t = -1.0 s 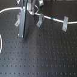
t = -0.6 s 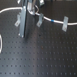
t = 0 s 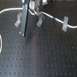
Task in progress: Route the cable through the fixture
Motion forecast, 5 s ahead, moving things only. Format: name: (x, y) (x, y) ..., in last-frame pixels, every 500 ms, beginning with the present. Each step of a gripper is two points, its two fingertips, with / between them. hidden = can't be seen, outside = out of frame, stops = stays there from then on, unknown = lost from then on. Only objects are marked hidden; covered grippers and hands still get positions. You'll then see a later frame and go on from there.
white cable with colored tape marks: (39, 14) (40, 12) (41, 10) (41, 10) (41, 10) (41, 10) (40, 12) (40, 14) (40, 13) (41, 13) (42, 12)
robot gripper: (38, 16)/(38, 15) (39, 13)/(40, 12) (39, 9)/(40, 8) (38, 8)/(39, 8) (37, 8)/(39, 7) (37, 7)/(39, 7) (38, 10)/(39, 10) (39, 13)/(41, 13) (40, 13)/(41, 13) (40, 11)/(41, 12) (41, 11)/(43, 11)

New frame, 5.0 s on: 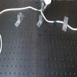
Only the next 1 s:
white cable with colored tape marks: (42, 12) (41, 12) (40, 12)
robot gripper: (41, 11)/(43, 11) (41, 10)/(42, 11) (40, 11)/(41, 12)

